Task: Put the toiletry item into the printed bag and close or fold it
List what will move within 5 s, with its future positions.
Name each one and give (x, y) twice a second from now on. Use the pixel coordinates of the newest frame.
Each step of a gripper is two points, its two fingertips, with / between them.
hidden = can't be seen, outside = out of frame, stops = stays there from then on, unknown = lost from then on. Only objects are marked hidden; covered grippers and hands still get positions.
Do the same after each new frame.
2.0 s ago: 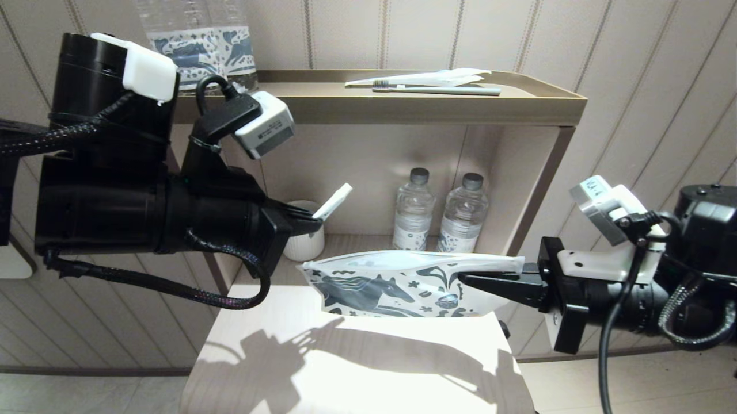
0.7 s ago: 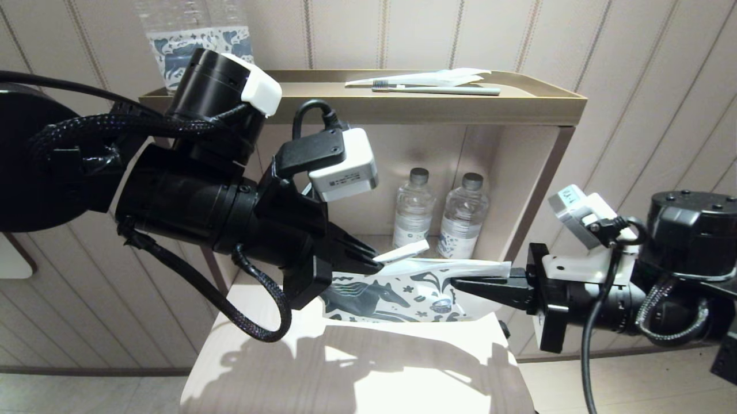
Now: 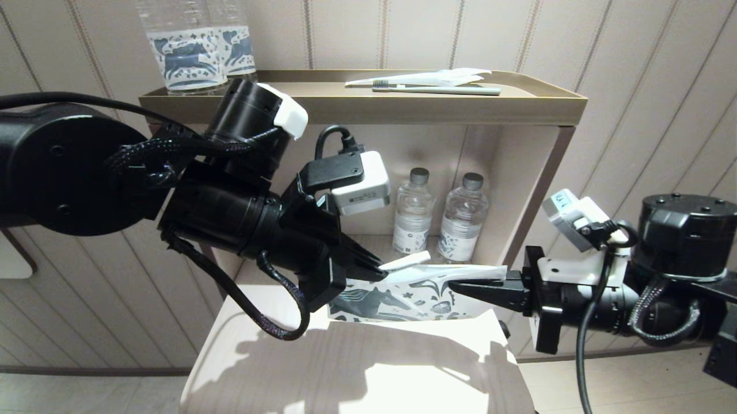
small white toiletry tube: (403, 262) (404, 273) (404, 279) (405, 284) hidden hidden hidden hidden hidden hidden hidden
horse-print zip bag: (408, 292) (409, 290) (409, 298) (410, 300) (411, 291) (409, 286) (410, 278) (421, 252) (429, 240) (420, 266) (414, 277)
robot's left gripper: (385, 271)/(386, 274) (385, 282)/(385, 284) (385, 287)/(385, 289) (386, 290)/(387, 294) (384, 264)/(394, 315) (348, 264)/(368, 326) (298, 270)/(322, 342) (285, 263)/(313, 334) (291, 271)/(319, 339) (296, 258)/(322, 329) (301, 254)/(324, 331)
robot's right gripper: (451, 284)/(451, 282) (451, 284)/(451, 282) (450, 289)/(451, 286) (449, 291)/(450, 289) (451, 287)/(451, 285) (453, 282)/(453, 280) (457, 278)/(457, 276) (485, 254)/(484, 252) (518, 224)/(516, 223) (504, 256)/(502, 254) (488, 267)/(487, 265)

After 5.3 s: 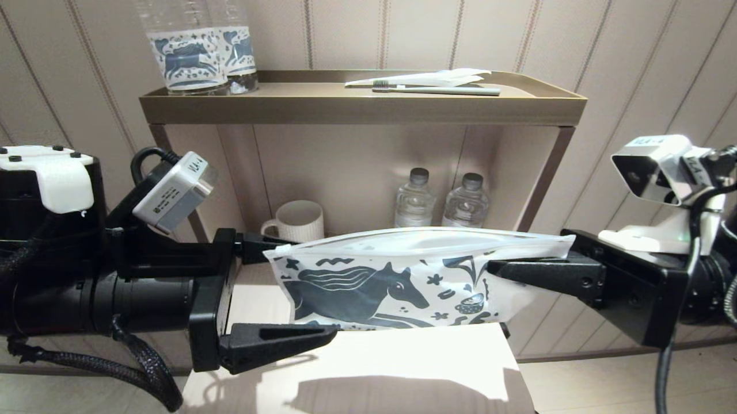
horse-print zip bag: (412, 278) (407, 284) (404, 288) (402, 291) (399, 294) (392, 296) (393, 303) (398, 306) (405, 300) (413, 294) (427, 302)
robot's left gripper: (317, 252)/(340, 331) (327, 255)/(346, 339) (334, 255)/(355, 338) (338, 268)/(350, 317) (344, 291)/(345, 293) (344, 292)/(345, 294) (349, 301)/(350, 303) (352, 305)/(352, 307) (349, 304)/(349, 306) (380, 285)/(381, 287) (424, 291)/(425, 292)
robot's right gripper: (489, 266)/(488, 264) (487, 269)/(485, 267) (483, 273)/(482, 271) (482, 274)/(480, 272) (478, 277)/(477, 275) (470, 272)/(469, 270) (464, 279)/(458, 270) (485, 276)/(466, 248) (503, 286)/(484, 248) (495, 270)/(489, 217) (475, 306)/(467, 221)

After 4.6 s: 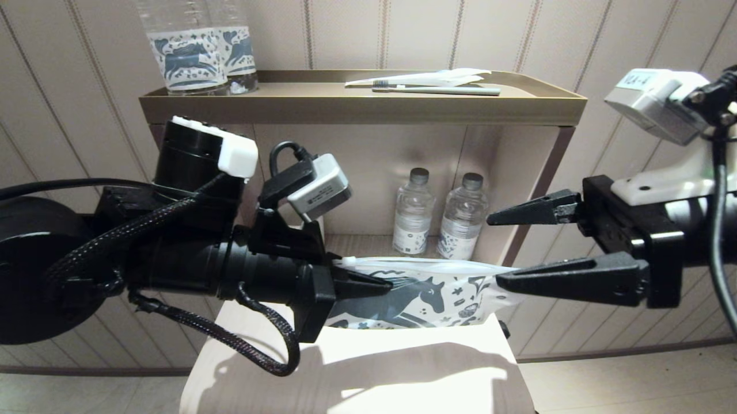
horse-print zip bag: (415, 293) (431, 304) (447, 315) (454, 317) (459, 319) (459, 322) (461, 320) (463, 316) (463, 314) (465, 314) (467, 319)
robot's left gripper: (391, 285)/(392, 287) (427, 295)/(428, 297) (429, 305)/(430, 307) (426, 311)/(427, 312) (426, 309)/(427, 311) (422, 310)/(423, 312) (424, 309)/(425, 311) (426, 305)/(427, 307) stops
robot's right gripper: (499, 280)/(488, 217) (471, 305)/(463, 219) (437, 312)/(436, 225) (432, 307)/(438, 224) (427, 282)/(428, 252) (416, 293)/(417, 271) (402, 321)/(404, 255) (375, 318)/(385, 243) (372, 337)/(383, 254) (374, 307)/(380, 264) (378, 290)/(378, 286)

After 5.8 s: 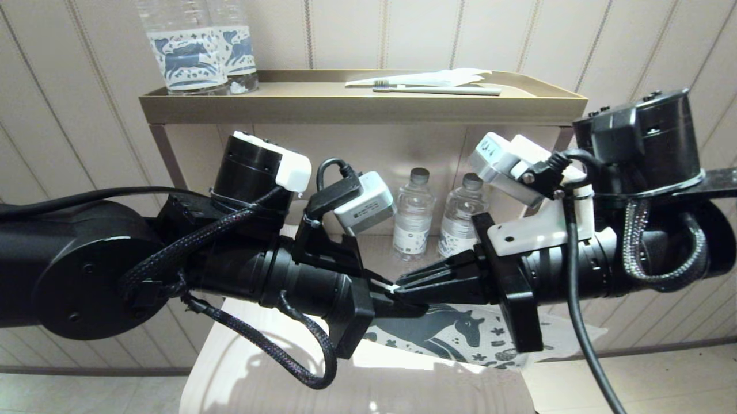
horse-print zip bag: (470, 325) (470, 330) (468, 333) (462, 333) (454, 330) (451, 325) (433, 316) (408, 305) (382, 294) stops
robot's left gripper: (423, 303)/(424, 305) (423, 305)/(424, 307) (418, 301)/(419, 303) (408, 294)/(409, 295) (402, 289)/(403, 291) (403, 290)/(404, 292) (401, 292)/(402, 293) (359, 273)/(359, 274) (353, 280)/(354, 280) stops
robot's right gripper: (397, 293)/(398, 289) (425, 295)/(425, 290) (472, 304)/(472, 300) (537, 325)/(537, 321) (561, 332)/(561, 328) (564, 334)/(564, 330) (562, 351)/(561, 309) (572, 359)/(571, 298) (573, 367)/(571, 299) (571, 352)/(570, 315) (570, 335)/(570, 333)

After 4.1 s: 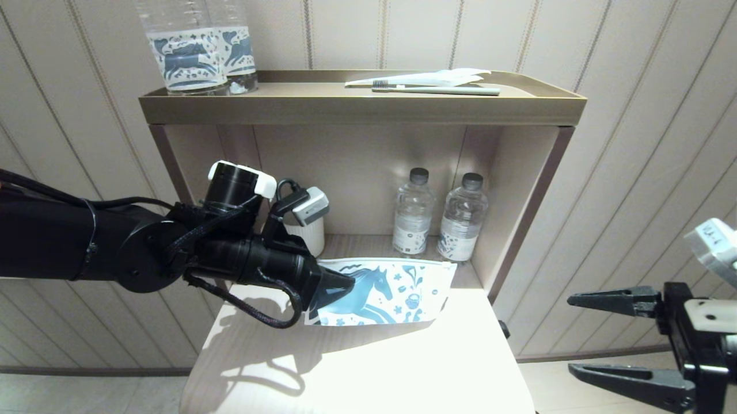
horse-print zip bag: (379, 292) (378, 294) (378, 299) (378, 317) stops
robot's left gripper: (353, 280)/(354, 281) (353, 283)/(354, 284) (350, 283)/(354, 288) (334, 263)/(355, 289) (317, 277)/(319, 281) (181, 295)/(183, 295) outside outside outside outside outside
robot's right gripper: (573, 368)/(571, 298) (571, 349)/(570, 317) (570, 335)/(570, 333) (570, 335)/(570, 333) (571, 336)/(571, 333) (638, 351)/(638, 349) outside outside outside outside outside

